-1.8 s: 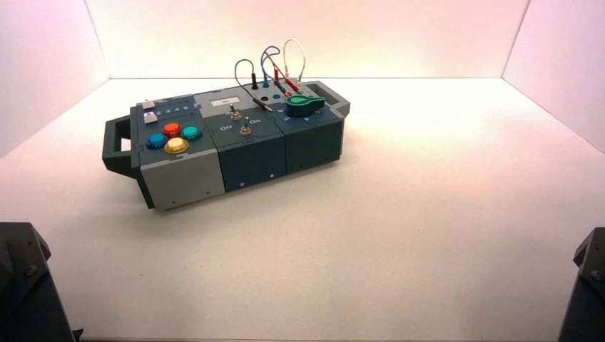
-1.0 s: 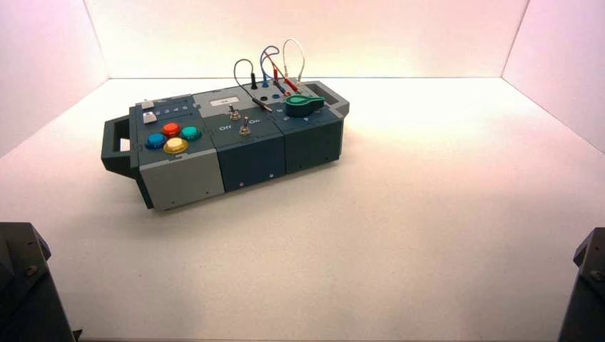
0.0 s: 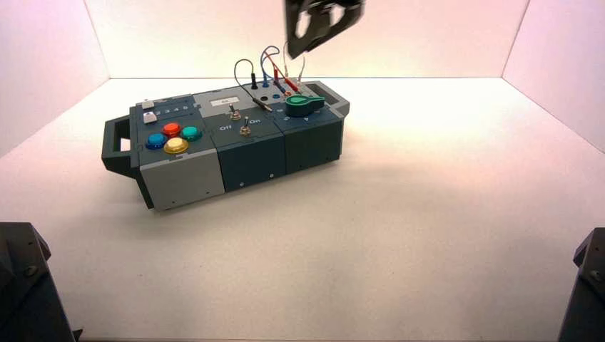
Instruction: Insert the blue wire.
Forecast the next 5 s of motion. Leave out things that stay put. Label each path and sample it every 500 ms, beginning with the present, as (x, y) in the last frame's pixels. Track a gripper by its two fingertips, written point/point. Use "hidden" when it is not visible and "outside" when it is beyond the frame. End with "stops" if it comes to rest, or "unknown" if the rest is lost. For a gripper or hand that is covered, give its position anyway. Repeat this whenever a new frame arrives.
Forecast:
robot's right gripper: (285, 41)/(329, 25) (256, 80)/(291, 57) (254, 87)/(283, 58) (252, 83)/(280, 52) (263, 80)/(290, 48) (259, 82)/(288, 51) (257, 81)/(288, 50) (262, 90)/(291, 60) (261, 83)/(291, 53) (257, 83)/(287, 54) (257, 87)/(286, 57)

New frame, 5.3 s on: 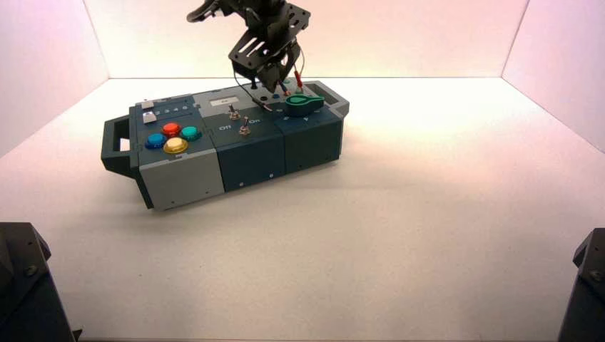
robot's right gripper: (259, 85)/(287, 57) (265, 86)/(288, 62) (285, 71)/(289, 67) (277, 63)/(282, 59) (267, 63)/(272, 60) (259, 57)/(265, 54) (256, 54)/(262, 51) (257, 63)/(262, 60) (259, 66)/(265, 63) stops

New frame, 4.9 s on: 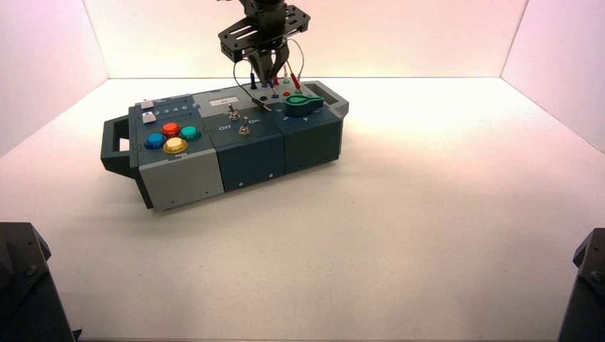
robot's right gripper: (262, 69)/(267, 66) (262, 69)/(268, 66) (261, 69)/(267, 66) (260, 69)/(266, 66) (261, 72)/(266, 70) (262, 75)/(267, 72) (265, 75)/(271, 72) (268, 77)/(273, 75) (270, 78)/(275, 76) (272, 86)/(277, 83) (272, 87)/(277, 84)

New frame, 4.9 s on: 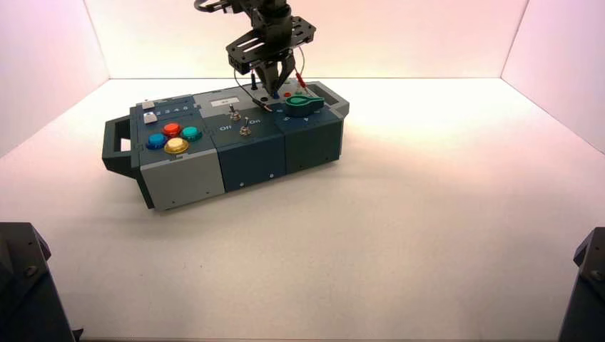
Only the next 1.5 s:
robot's right gripper: (272, 87)/(277, 84) (270, 89)/(281, 83) (268, 97)/(293, 83) (277, 94)/(302, 79)

